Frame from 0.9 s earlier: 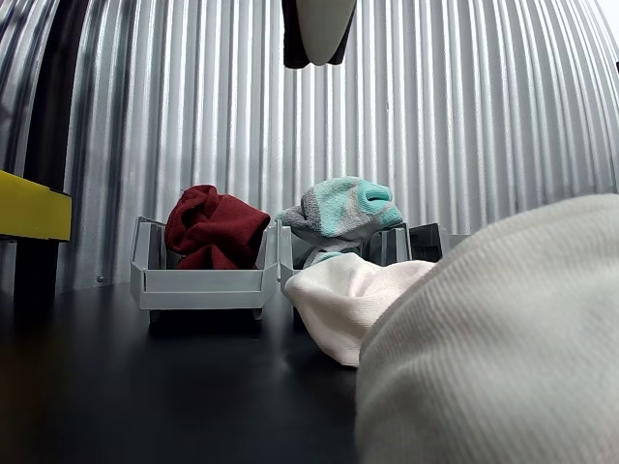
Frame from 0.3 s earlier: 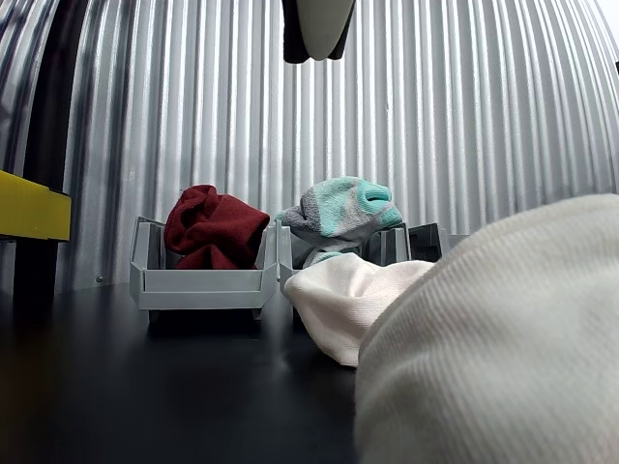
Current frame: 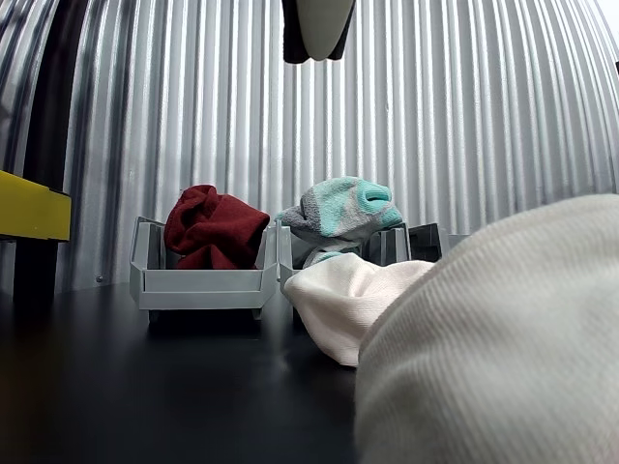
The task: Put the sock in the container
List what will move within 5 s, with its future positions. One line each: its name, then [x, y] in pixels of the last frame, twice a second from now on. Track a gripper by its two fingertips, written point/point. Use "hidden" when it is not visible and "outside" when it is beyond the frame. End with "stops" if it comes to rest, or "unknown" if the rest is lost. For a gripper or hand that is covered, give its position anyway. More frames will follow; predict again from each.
white sock: [379, 311] [349, 311] [331, 311] [305, 310] [291, 311] [292, 314] [295, 258] [302, 112] [304, 136] [305, 195] [306, 220]
white robot gripper: [319, 60]/[302, 63] [318, 17]/[302, 19] [315, 82]/[305, 83] [313, 182]/[308, 183] [316, 269]/[310, 258] [317, 317]/[311, 306] [315, 274]/[311, 268] [312, 125]/[311, 122] [310, 149]/[309, 145] [310, 215]/[309, 206] [310, 246]/[309, 226]

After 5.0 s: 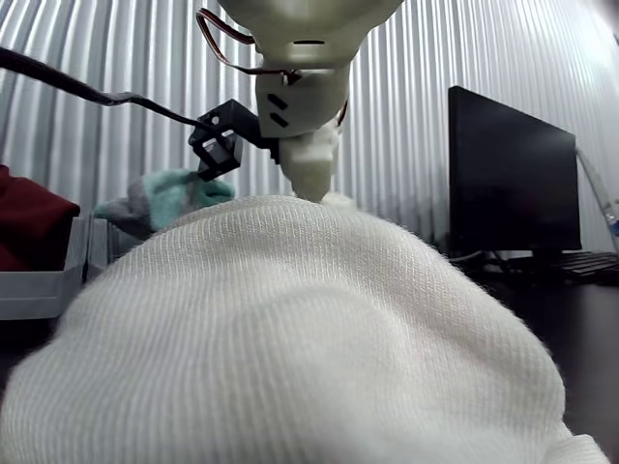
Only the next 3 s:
white robot gripper: [310, 246]/[309, 226] [309, 160]/[309, 159] [309, 125]/[308, 126] [312, 91]/[309, 92] outside outside outside

